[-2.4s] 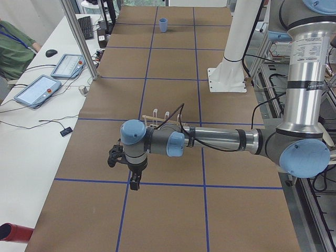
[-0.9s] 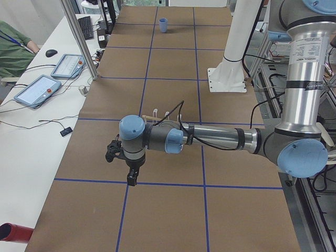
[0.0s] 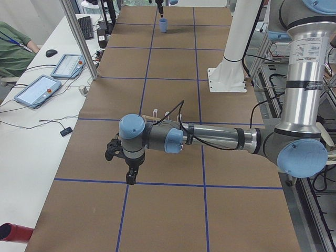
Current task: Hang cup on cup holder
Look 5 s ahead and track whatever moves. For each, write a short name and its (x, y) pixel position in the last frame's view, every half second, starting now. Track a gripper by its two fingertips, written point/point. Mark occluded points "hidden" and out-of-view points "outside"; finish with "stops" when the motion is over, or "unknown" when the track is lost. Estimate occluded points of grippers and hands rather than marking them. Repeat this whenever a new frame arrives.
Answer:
light blue cup: (163, 25) (163, 25) (162, 24) (160, 23) (158, 22) (151, 16) (154, 12) (159, 8) (168, 7) (178, 7) (184, 7)
robot's left gripper: (133, 182)/(140, 164) (133, 182)/(139, 164) (133, 181)/(139, 163) (132, 180)/(139, 162) (122, 171)/(130, 154) (110, 146)/(116, 130) (116, 107)/(118, 90) (136, 69)/(133, 52) (160, 44)/(154, 28) (171, 31)/(165, 16) (177, 26)/(170, 13)
robot's right gripper: (163, 18)/(161, 14) (164, 21)/(162, 16) (164, 23)/(163, 19) (163, 22)/(163, 22) (158, 19)/(158, 18) (152, 13)/(152, 13) (153, 11)/(153, 11) (159, 8)/(159, 8) (170, 5)/(170, 5) (181, 9)/(181, 10) (185, 12)/(185, 13)

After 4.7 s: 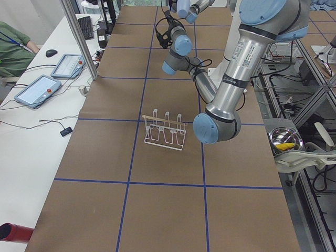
light blue cup: (183, 7) (184, 7) (185, 7) (185, 7) (186, 7) (186, 7) (186, 7) (182, 12) (173, 21) (162, 36) (150, 55)
robot's left gripper: (174, 28)/(167, 14) (179, 25)/(172, 12) (185, 22)/(177, 9) (188, 19)/(180, 7) (188, 19)/(181, 6) (188, 18)/(182, 6) (188, 17)/(183, 7) (189, 17)/(184, 8) (179, 26)/(175, 16) (163, 44)/(161, 33) (151, 60)/(150, 49)
robot's right gripper: (183, 11)/(183, 12) (185, 12)/(185, 13) (185, 13)/(185, 13) (185, 13)/(185, 14) (186, 13)/(186, 14) (186, 13)/(186, 14) (185, 9)/(185, 18) (183, 5)/(183, 19) (173, 8)/(173, 20) (152, 11)/(151, 17) (144, 9)/(145, 8)

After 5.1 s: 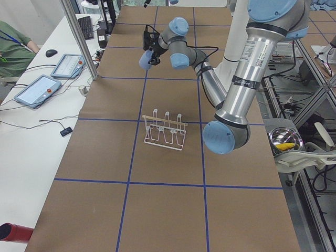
light blue cup: (146, 60) (149, 73) (151, 85) (153, 96) (154, 99) (154, 102) (155, 106) (156, 109) (157, 112) (157, 114) (157, 116)
robot's left gripper: (149, 63)/(149, 52) (147, 78)/(148, 69) (151, 89)/(153, 82) (152, 95)/(154, 87) (153, 97)/(155, 90) (153, 100)/(154, 93) (154, 104)/(156, 97) (155, 107)/(156, 100) (155, 110)/(156, 103) (155, 111)/(157, 104) (154, 111)/(156, 101)
robot's right gripper: (145, 8)/(146, 6) (152, 8)/(151, 2) (159, 9)/(158, 3) (161, 9)/(159, 4) stops

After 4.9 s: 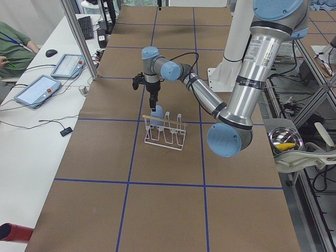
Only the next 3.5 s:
robot's left gripper: (154, 111)/(156, 102) (151, 109)/(153, 99) (136, 117)/(141, 105) (127, 151)/(133, 136) (125, 185)/(133, 167) (128, 190)/(134, 171) stops
robot's right gripper: (161, 11)/(159, 6) (161, 11)/(159, 6) (160, 11)/(159, 6) (161, 10)/(160, 5) (165, 8)/(165, 3) (166, 7)/(166, 2) stops

